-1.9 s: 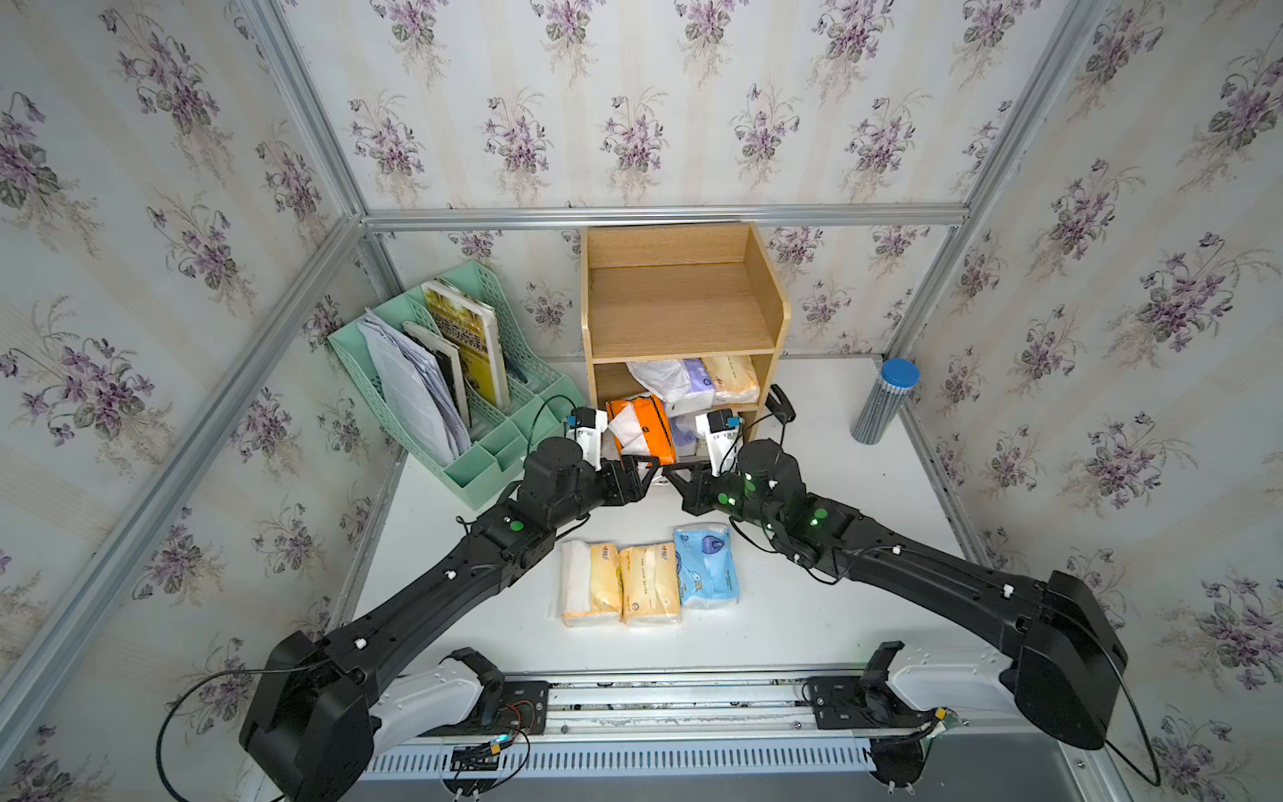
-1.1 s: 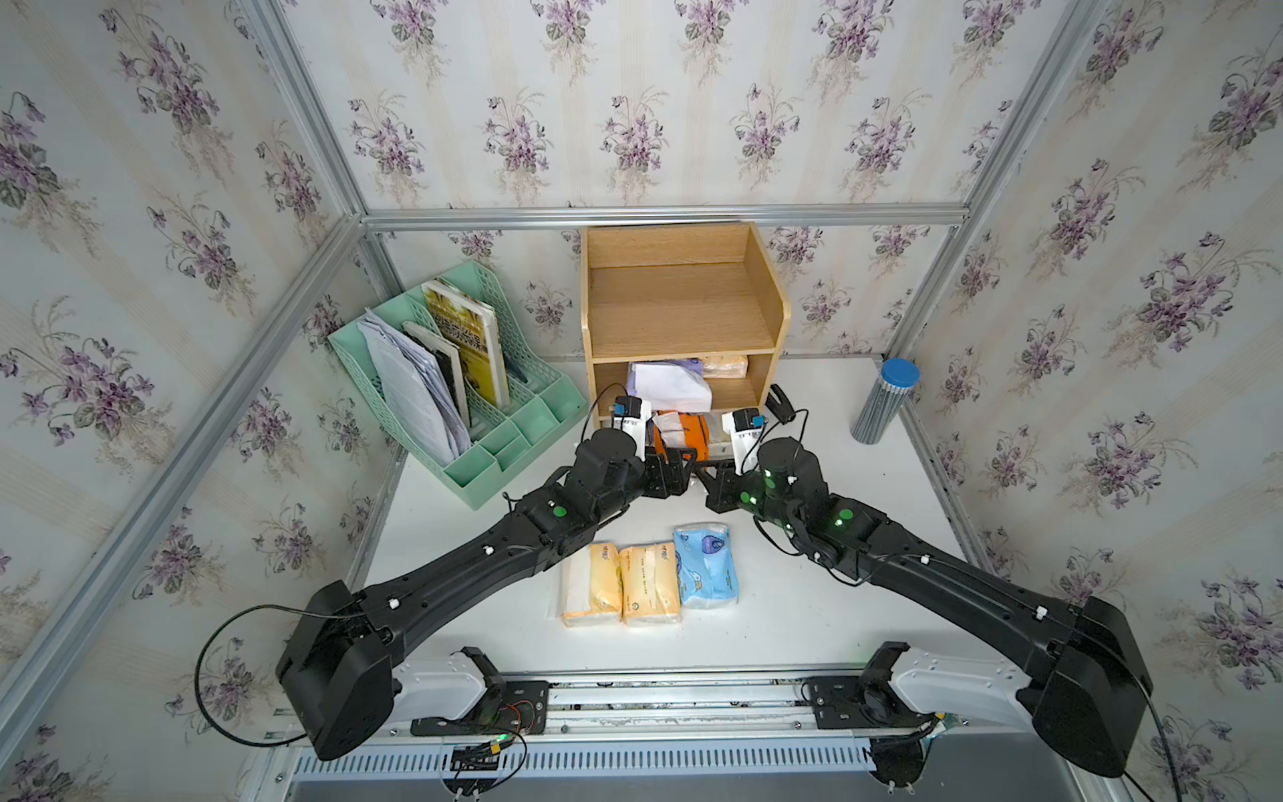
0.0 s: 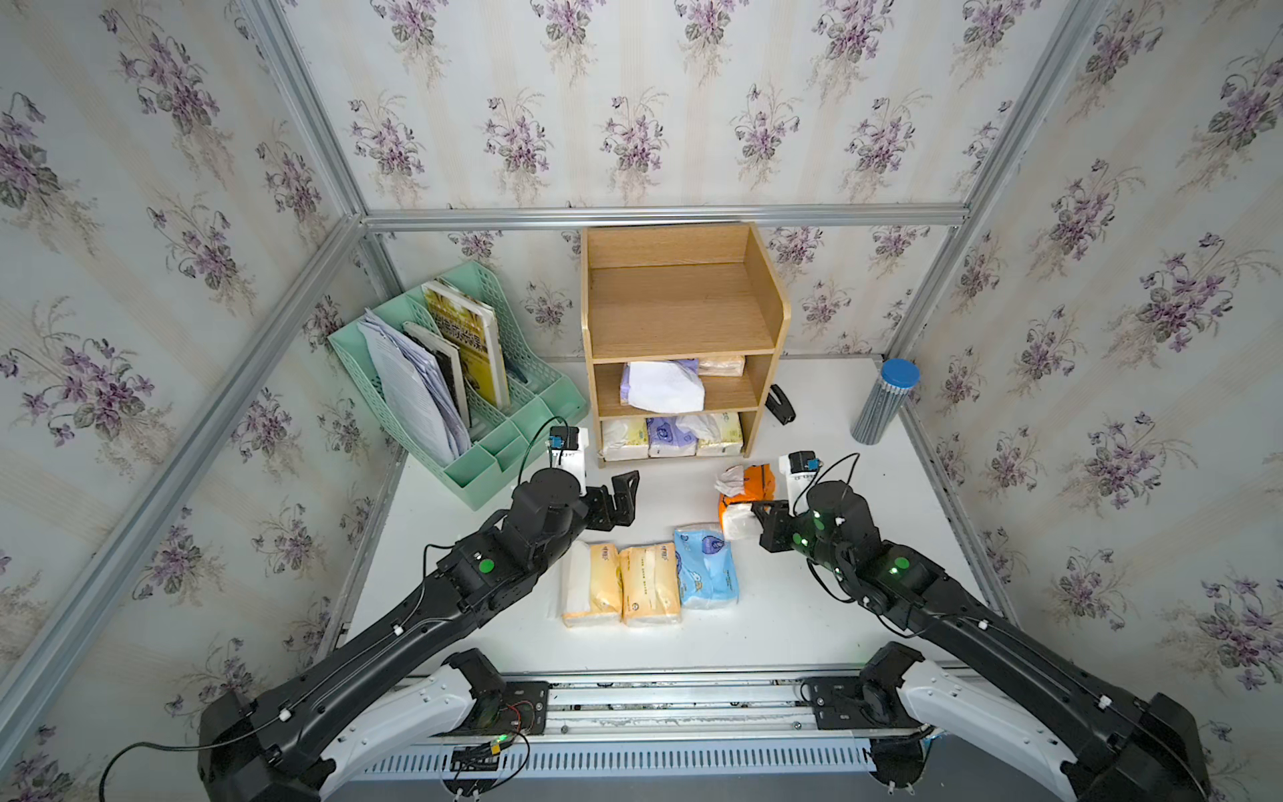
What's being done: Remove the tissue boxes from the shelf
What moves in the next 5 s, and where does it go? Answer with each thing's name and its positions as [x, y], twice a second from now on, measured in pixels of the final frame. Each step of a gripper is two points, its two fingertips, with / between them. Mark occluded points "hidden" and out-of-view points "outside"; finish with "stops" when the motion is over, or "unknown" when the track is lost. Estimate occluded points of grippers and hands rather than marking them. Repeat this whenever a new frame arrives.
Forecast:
orange tissue pack: [746, 499] [765, 521] [775, 532] [776, 538] [775, 550] [774, 561] stops
robot's left gripper: [586, 471]/[638, 475] [583, 477]/[635, 480] [584, 477]/[636, 480] [563, 481]/[613, 478] [572, 471]/[620, 469] [575, 443]/[623, 439] [588, 435]/[634, 436] [582, 443]/[627, 445] [566, 448]/[611, 448] stops
robot's right gripper: [753, 505]/[755, 505] [779, 545]/[782, 545] [776, 504]/[817, 521] [754, 497]/[790, 505] [761, 499]/[795, 510] [731, 425]/[747, 432] [697, 402]/[717, 410] [681, 389]/[701, 398] [647, 403]/[666, 408] [674, 390]/[691, 395] [657, 391]/[671, 395]

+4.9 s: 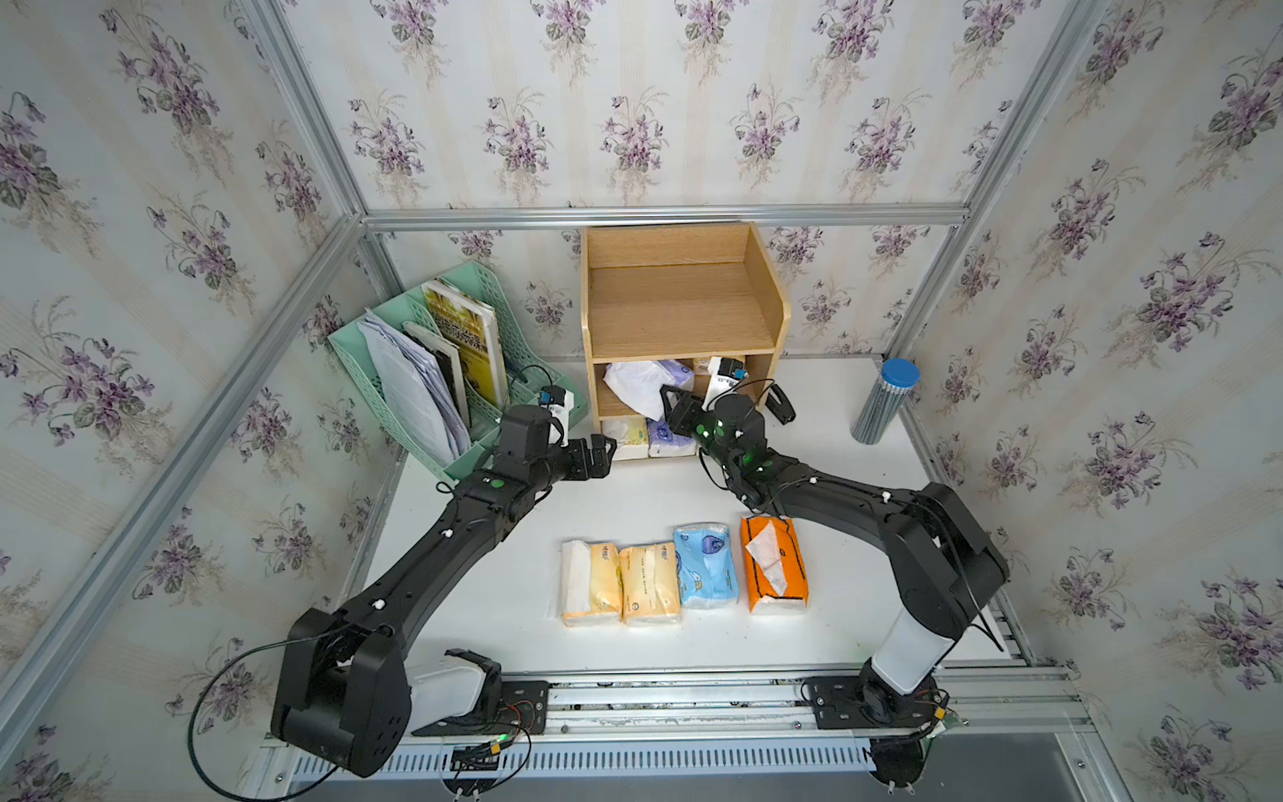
white and lavender tissue pack: [649, 383] [643, 385] [639, 387] [636, 387] [639, 383] [639, 381] [639, 381] [641, 380] [651, 395] [670, 458] [670, 491]
robot's left gripper: [570, 445]/[615, 444] [570, 447]/[614, 447] [571, 444]/[615, 444] [571, 444]/[615, 444] [571, 446]/[616, 447] [571, 447]/[615, 448] [571, 447]/[615, 448] [569, 449]/[614, 450] [558, 453]/[604, 453] [552, 471]/[599, 469] [565, 474]/[614, 474]
robot's right gripper: [662, 388]/[677, 393] [639, 411]/[652, 413] [671, 385]/[686, 389] [668, 370]/[687, 376] [657, 379]/[676, 384] [652, 391]/[668, 395] [661, 383]/[677, 388] [656, 387]/[665, 390] [676, 396]/[678, 397] [701, 457]/[703, 457] [691, 498]/[693, 498]

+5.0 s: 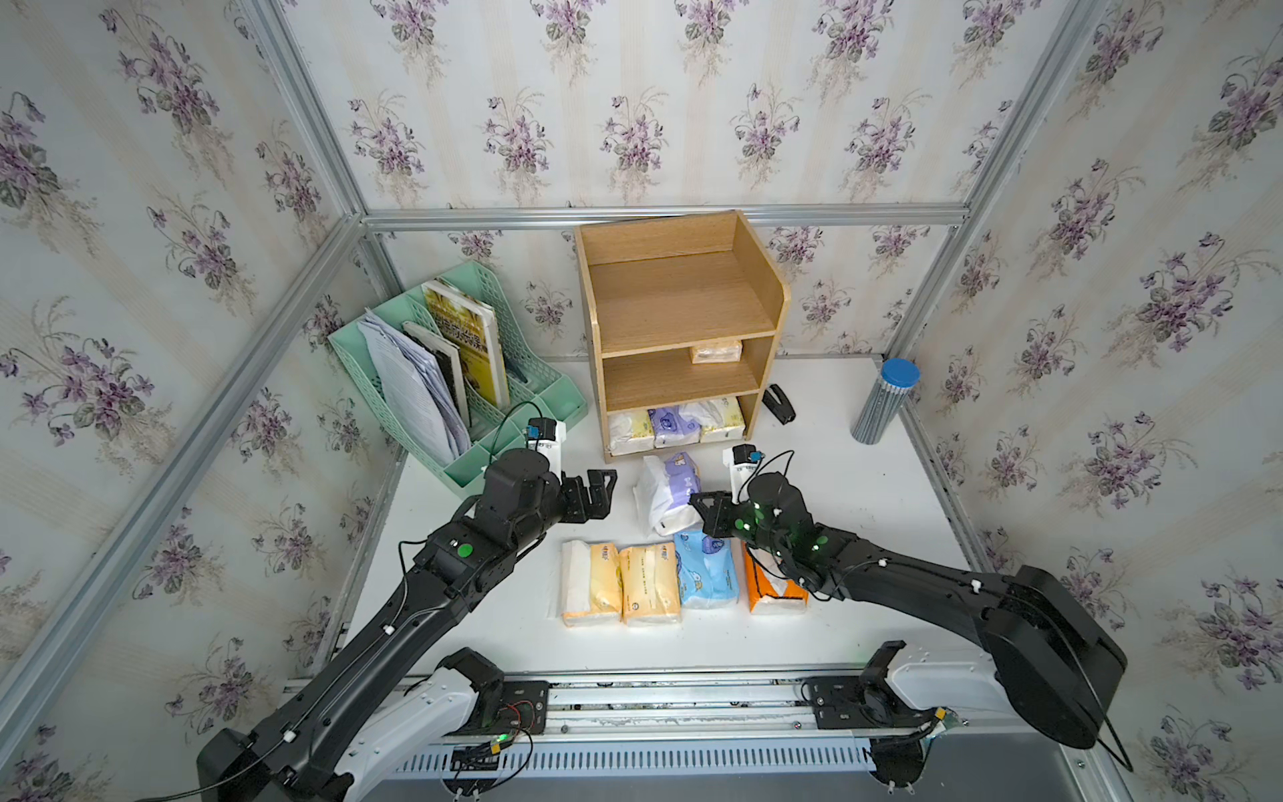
white and lavender tissue pack: [670, 491] [628, 504] [611, 511] [609, 512] [599, 513] stops
robot's left gripper: [565, 474]/[614, 474] [563, 476]/[613, 476] [555, 480]/[606, 481] [546, 478]/[597, 475] [544, 473]/[594, 468] [571, 435]/[620, 436] [587, 415]/[631, 418] [603, 413]/[635, 417] [587, 413]/[630, 421] [583, 371]/[631, 381] [596, 365]/[629, 370]
robot's right gripper: [691, 498]/[693, 498] [636, 502]/[638, 502] [629, 516]/[652, 516] [614, 506]/[634, 506] [612, 490]/[632, 489] [695, 399]/[715, 406] [704, 376]/[722, 392] [695, 366]/[711, 383] [702, 365]/[716, 383] [702, 372]/[716, 389] [698, 381]/[712, 396]

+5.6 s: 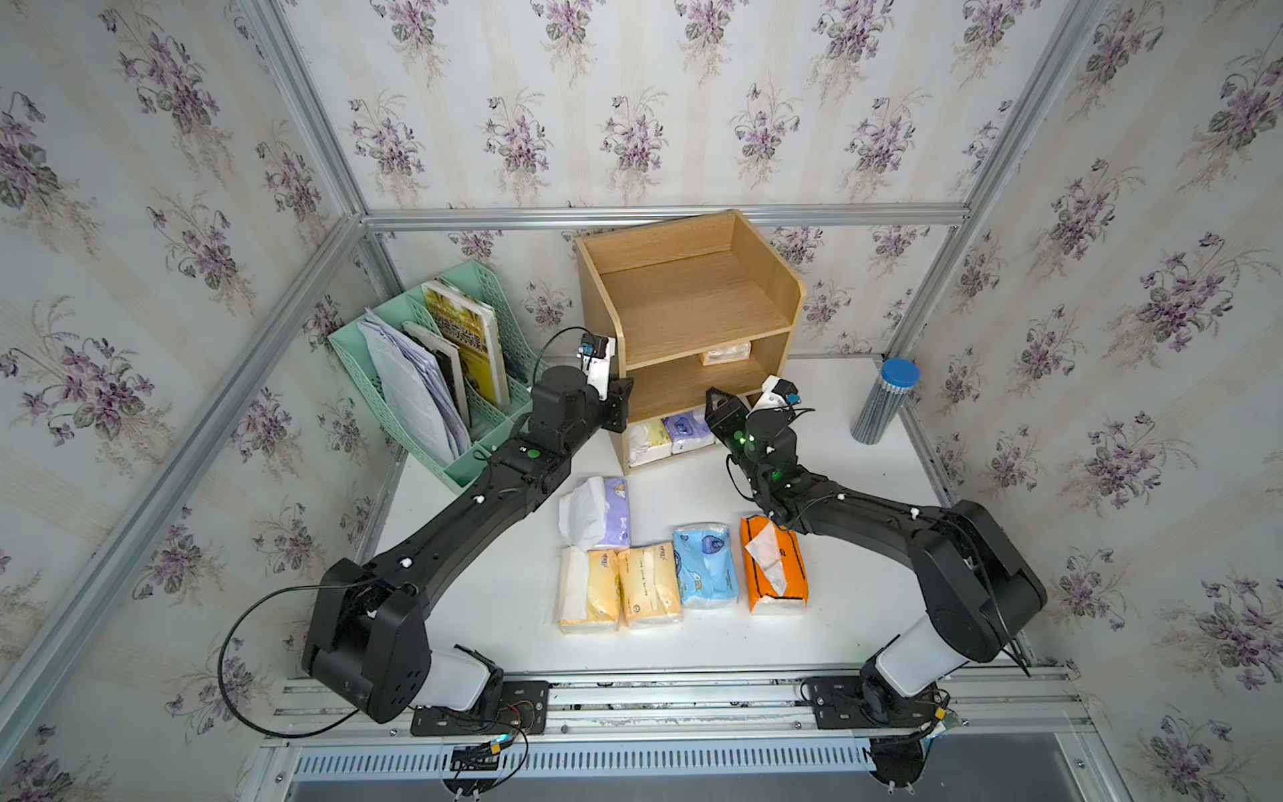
beige tissue pack: [724, 349] [727, 349] [730, 349] [732, 349] [732, 349] [734, 355] [737, 371] [753, 407] [802, 464] [822, 489] [819, 513]
white and yellow tissue pack: [645, 439] [650, 440] [655, 442] [662, 443] [665, 444] [673, 446] [678, 449] [678, 449] [682, 451] [668, 444] [641, 430]
purple tissue pack: [688, 427] [692, 428] [697, 429] [702, 431] [705, 431] [711, 432] [716, 433] [716, 433] [722, 433] [710, 431] [687, 426]
robot's left gripper: [617, 378]/[633, 382] [623, 381]/[640, 387] [630, 383]/[647, 390] [638, 387]/[655, 395] [646, 389]/[663, 398] [650, 387]/[667, 396] [656, 388]/[675, 396] [653, 399]/[686, 413] [667, 410]/[712, 427] [642, 401]/[693, 412] [603, 393]/[654, 395]
robot's right gripper: [710, 390]/[721, 401] [714, 362]/[727, 381] [713, 338]/[722, 363] [714, 333]/[722, 366] [728, 343]/[732, 363] [733, 360]/[734, 361] [739, 385]/[740, 386] [766, 436]/[768, 437] [822, 481]/[824, 482] [842, 508]/[844, 509] [829, 494]/[866, 517]

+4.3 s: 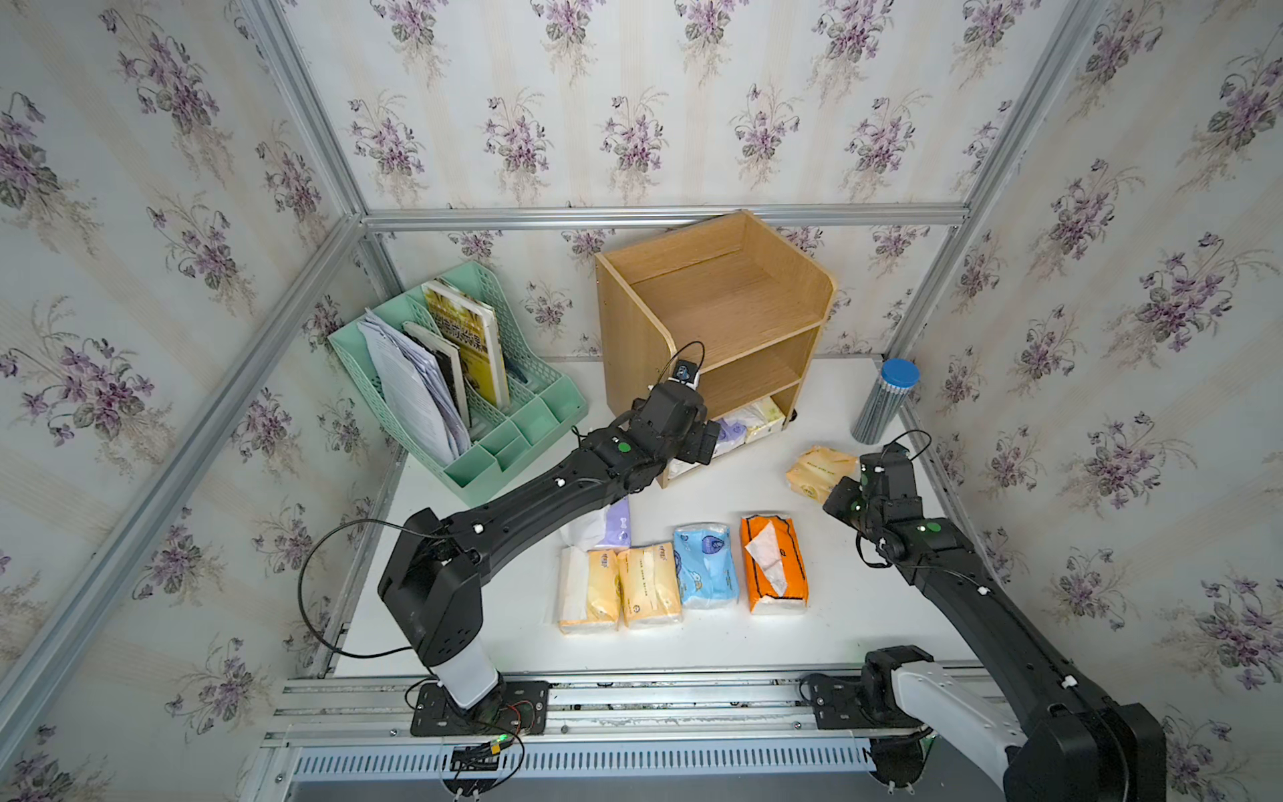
beige tissue pack: [824, 477] [818, 511] [819, 518] [810, 528] stops
white and yellow tissue pack: [682, 451] [641, 431] [639, 429] [638, 429] [638, 429] [638, 429] [638, 429] [638, 428] [638, 433] [650, 463] [653, 484]
purple tissue pack: [722, 433] [688, 427] stops
robot's left gripper: [657, 409]/[708, 425] [609, 390]/[660, 393] [607, 399]/[657, 405] [601, 408]/[652, 416] [587, 407]/[638, 414] stops
robot's right gripper: [841, 495]/[842, 496] [828, 509]/[858, 527] [809, 479]/[836, 493] [784, 517]/[803, 526] [725, 462]/[744, 471] [665, 439]/[678, 450] [656, 434]/[669, 445] [653, 436]/[659, 440] [657, 444]/[658, 445] [677, 482]/[678, 483] [673, 491]/[691, 494]

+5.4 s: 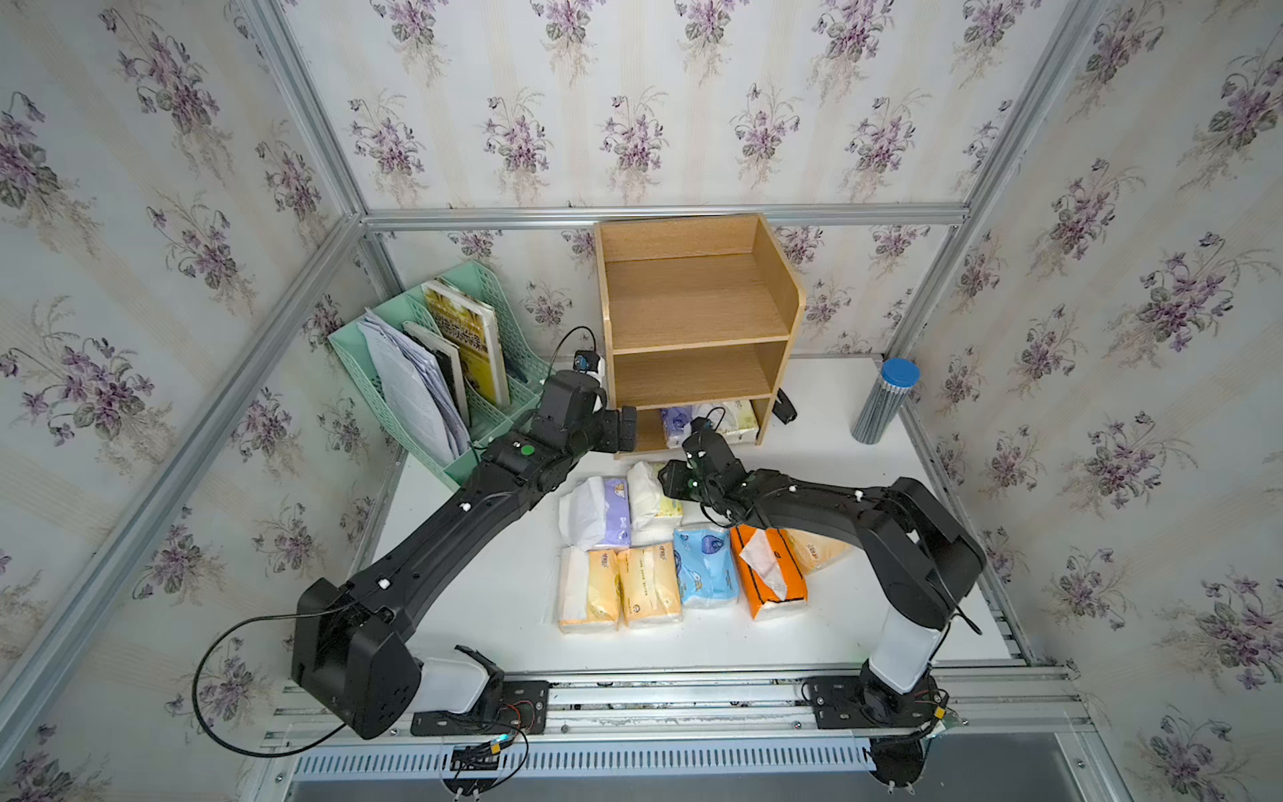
purple tissue pack: [684, 425] [684, 425] [684, 425] [683, 425] [681, 425] [686, 436] [700, 459] [714, 485] [711, 486] [703, 487] [698, 487]
robot's right gripper: [660, 475]/[677, 477] [672, 465]/[686, 469] [684, 427]/[696, 441] [678, 426]/[690, 441] [685, 430]/[686, 431] [684, 443]/[684, 444] [718, 479]/[719, 480] [735, 481]/[762, 494] [751, 476]/[767, 483] [714, 491]/[731, 498] [735, 439]/[752, 458]

